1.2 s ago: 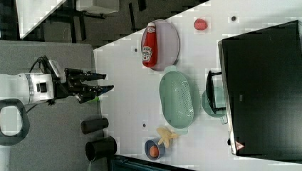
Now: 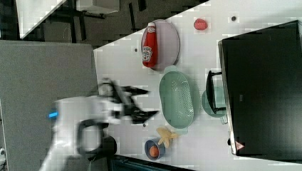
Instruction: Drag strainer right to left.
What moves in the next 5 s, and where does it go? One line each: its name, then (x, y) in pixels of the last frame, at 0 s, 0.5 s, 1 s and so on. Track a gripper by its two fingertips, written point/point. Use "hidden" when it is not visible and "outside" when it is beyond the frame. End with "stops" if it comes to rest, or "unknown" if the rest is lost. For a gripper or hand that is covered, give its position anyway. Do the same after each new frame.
green oval strainer: (176, 100) (176, 100) (176, 100) (172, 101) (168, 101) (164, 103) (158, 106) (150, 110) (143, 109) (136, 108) (130, 110)
black robot gripper: (149, 92)/(159, 111) (164, 91)/(170, 110) (178, 90)/(180, 108) (173, 91)/(176, 109) (168, 93)/(171, 110) (163, 94)/(165, 112) (156, 97)/(158, 114) (148, 101)/(149, 117) (140, 99)/(141, 115) (131, 98)/(133, 113) (126, 99)/(127, 114)

